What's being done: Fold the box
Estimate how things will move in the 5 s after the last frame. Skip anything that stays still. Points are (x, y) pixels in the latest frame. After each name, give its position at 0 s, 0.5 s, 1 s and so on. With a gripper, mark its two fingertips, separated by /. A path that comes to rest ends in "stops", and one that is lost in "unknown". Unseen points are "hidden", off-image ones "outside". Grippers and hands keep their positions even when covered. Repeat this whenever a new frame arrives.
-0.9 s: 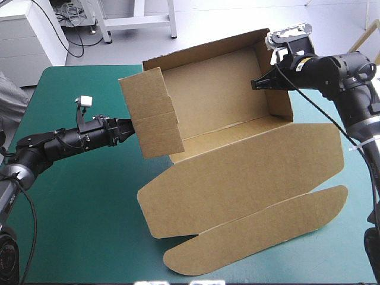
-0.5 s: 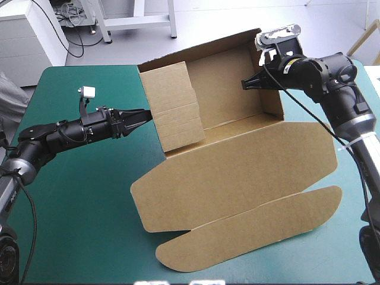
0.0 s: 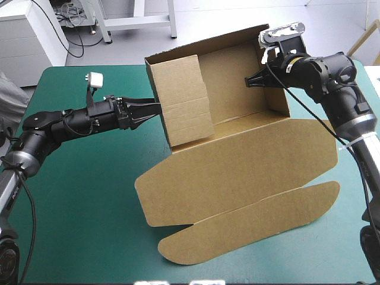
brown cardboard box: (233, 144) (234, 141) (228, 134) (219, 126) (215, 132) (212, 153) (209, 174) (208, 183) (209, 186) stops
left gripper: (164, 109)/(163, 105) (173, 104)/(166, 98) (174, 91)/(161, 90) (169, 81)/(157, 84) (165, 87)/(157, 88) (164, 102)/(157, 102) (163, 118)/(157, 117) (163, 125)/(155, 123) (164, 128)/(152, 125) (126, 103)/(107, 100) (86, 131)/(66, 125)
right gripper: (263, 78)/(269, 77) (266, 77)/(272, 75) (264, 74)/(270, 74) (261, 73)/(267, 72) (258, 80)/(264, 79) (253, 97)/(259, 96) (248, 114)/(253, 114) (243, 125)/(254, 123) (239, 132)/(258, 129) (250, 111)/(268, 107) (253, 111)/(271, 106)

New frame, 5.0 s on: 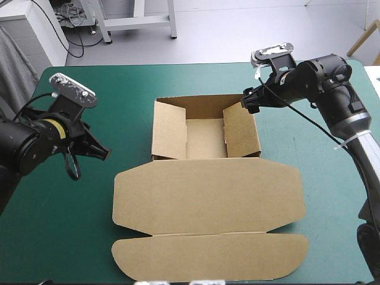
brown cardboard box: (209, 186) (209, 186) (209, 186) (216, 187) (241, 176) (291, 159) (302, 160) (308, 159) stops
left gripper: (87, 129)/(66, 123) (79, 175)/(56, 168) (82, 181)/(59, 174) (82, 181)/(59, 174) (82, 181)/(59, 174) (83, 179)/(59, 172) (83, 179)/(59, 172) (83, 179)/(59, 172) (84, 177)/(60, 170) (80, 188)/(57, 181) (75, 209)/(51, 201)
right gripper: (253, 110)/(271, 106) (246, 117)/(265, 112) (239, 130)/(257, 127) (244, 127)/(254, 125) (272, 118)/(278, 117) (336, 109)/(344, 110) (358, 114)/(369, 116) (364, 114)/(379, 118) (358, 102)/(378, 106) (325, 120)/(347, 120) (302, 167)/(325, 162)

